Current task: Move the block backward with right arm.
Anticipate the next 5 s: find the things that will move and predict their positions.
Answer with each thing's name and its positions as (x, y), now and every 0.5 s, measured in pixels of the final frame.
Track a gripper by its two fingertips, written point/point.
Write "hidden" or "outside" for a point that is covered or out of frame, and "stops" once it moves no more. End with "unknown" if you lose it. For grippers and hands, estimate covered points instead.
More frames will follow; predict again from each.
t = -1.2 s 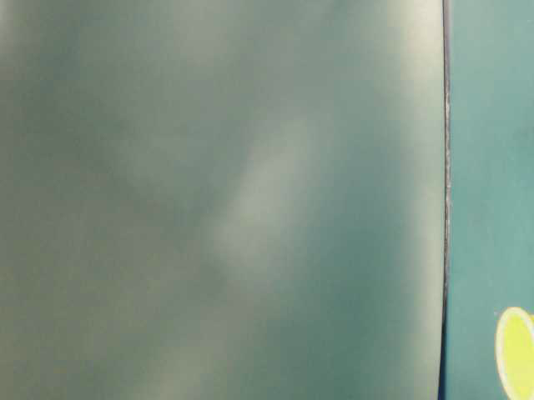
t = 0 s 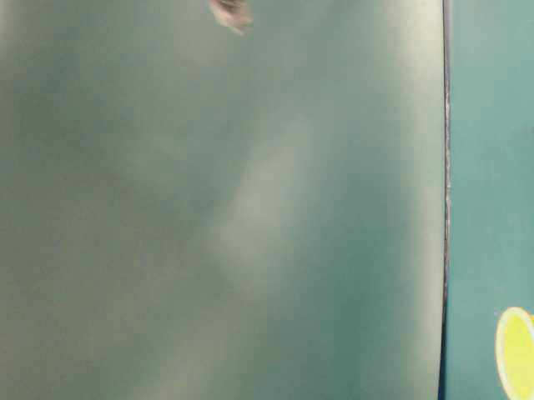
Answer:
orange block: hidden hidden hidden hidden hidden (476, 65) (386, 85) (351, 96) (333, 105) (328, 115) (327, 116)
black robot gripper: (250, 20)/(244, 32) (405, 27)/(386, 42) (529, 36)/(513, 53) (532, 51)/(532, 61) (532, 61)/(527, 69) (478, 71)/(462, 82) (389, 89)/(377, 98) (352, 104)/(350, 104) (333, 115)/(336, 110) (328, 125)/(331, 120) (327, 126)/(330, 121)

